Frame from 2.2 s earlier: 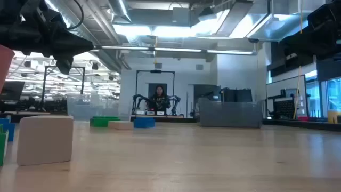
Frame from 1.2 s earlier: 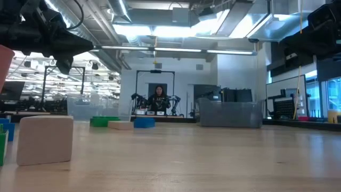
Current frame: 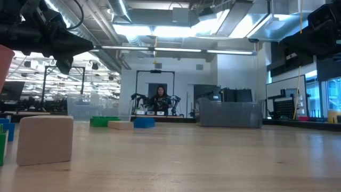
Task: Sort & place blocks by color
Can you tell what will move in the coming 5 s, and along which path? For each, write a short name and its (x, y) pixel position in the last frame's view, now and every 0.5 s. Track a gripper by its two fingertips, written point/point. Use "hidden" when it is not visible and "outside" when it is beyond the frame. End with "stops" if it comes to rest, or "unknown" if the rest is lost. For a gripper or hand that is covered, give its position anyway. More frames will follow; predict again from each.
green block: (104, 122) (104, 122) (104, 122) (104, 122) (104, 122) (104, 122) (104, 122) (104, 122) (113, 93) (125, 57) (132, 35)
robot's left gripper: (93, 47)/(92, 45) (93, 47)/(92, 45) (93, 47)/(92, 45) (93, 47)/(92, 45) (95, 24)/(95, 22) (103, 59)/(109, 53) (104, 99)/(113, 99) (101, 119)/(111, 123) (93, 123)/(99, 127) (97, 108)/(99, 108) (133, 28)/(137, 24)

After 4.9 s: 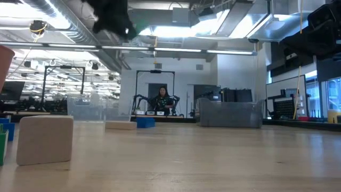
green block: (134, 28) (124, 61) (113, 94) (110, 109) (108, 116) stops
robot's left gripper: (133, 36)/(137, 32) (113, 66)/(118, 65) (104, 100)/(109, 101) (100, 102)/(108, 103) (143, 55)/(148, 42) (143, 28)/(144, 10) (143, 29)/(144, 11) (143, 29)/(144, 11) (143, 29)/(144, 13) (140, 34)/(144, 19) (140, 34)/(144, 20)
robot's right gripper: (284, 41)/(282, 42) (284, 41)/(282, 42) (284, 41)/(282, 42) (284, 41)/(282, 42) (284, 41)/(282, 42) (283, 11)/(282, 13) outside outside outside outside outside

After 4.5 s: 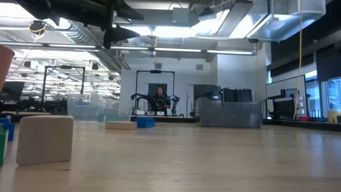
wooden block: hidden hidden hidden hidden hidden hidden hidden hidden hidden (278, 85) (210, 39)
robot's left gripper: (140, 34)/(144, 19) (140, 34)/(144, 20) (140, 34)/(144, 20) (140, 34)/(144, 20) (140, 34)/(144, 20) (140, 34)/(144, 20) (140, 34)/(144, 20) (140, 34)/(144, 20) (140, 34)/(144, 20) (140, 33)/(144, 19) (139, 32)/(138, 16)
robot's right gripper: outside outside outside outside outside outside outside outside outside (274, 84)/(271, 92) (205, 38)/(208, 45)

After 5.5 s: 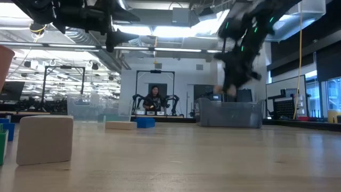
flat wooden block: (121, 125) (121, 125) (121, 125) (121, 125) (121, 125) (148, 94) (181, 55) (202, 63) (208, 63) (211, 63) (235, 70)
wooden block: (225, 91) (224, 103) (224, 115) (224, 119) stops
robot's left gripper: (139, 35)/(140, 20) (139, 37)/(142, 22) (140, 37)/(141, 21) (127, 83)/(120, 79) (122, 125)/(112, 130) (128, 120)/(125, 121) (180, 59)/(180, 59) (201, 69)/(202, 69) (204, 68)/(205, 67) (204, 68)/(206, 67) (182, 35)/(185, 26)
robot's right gripper: (225, 95)/(230, 97) (222, 117)/(230, 118) (214, 78)/(225, 87) (213, 41)/(220, 55) (213, 40)/(220, 54) (213, 33)/(217, 50) (208, 36)/(215, 62) (204, 51)/(214, 75) (207, 58)/(212, 70) (210, 60)/(211, 64) (239, 70)/(242, 73)

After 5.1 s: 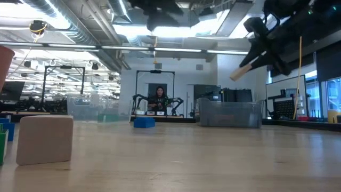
flat wooden block: (241, 72) (238, 87) (239, 97) (240, 107) (241, 115) stops
blue block: (144, 123) (144, 123) (144, 123) (144, 123) (144, 123) (144, 123) (144, 123) (143, 122) (142, 122) (140, 114) (138, 105)
robot's left gripper: (180, 24)/(183, 13) (148, 13)/(151, 1) (149, 11)/outside (150, 5)/outside (150, 8)/outside (149, 47)/(154, 36) (140, 103)/(152, 101) (143, 118)/(156, 117) (143, 112)/(157, 112) (139, 126)/(151, 127) (133, 127)/(138, 127)
robot's right gripper: (240, 67)/(243, 70) (236, 84)/(239, 85) (243, 110)/(246, 110) (236, 107)/(246, 108) (223, 62)/(232, 68) (230, 24)/(236, 39) stops

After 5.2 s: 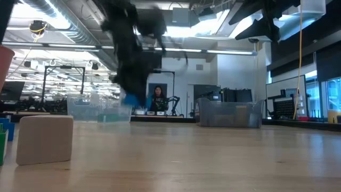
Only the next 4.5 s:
blue block: (137, 101) (129, 106) (120, 111) (112, 117) stops
robot's left gripper: (140, 105)/(144, 103) (153, 2)/outside outside outside outside outside outside outside outside outside
robot's right gripper: (229, 25)/(235, 39) outside/(224, 16) outside outside/(220, 0) outside/(220, 2) stops

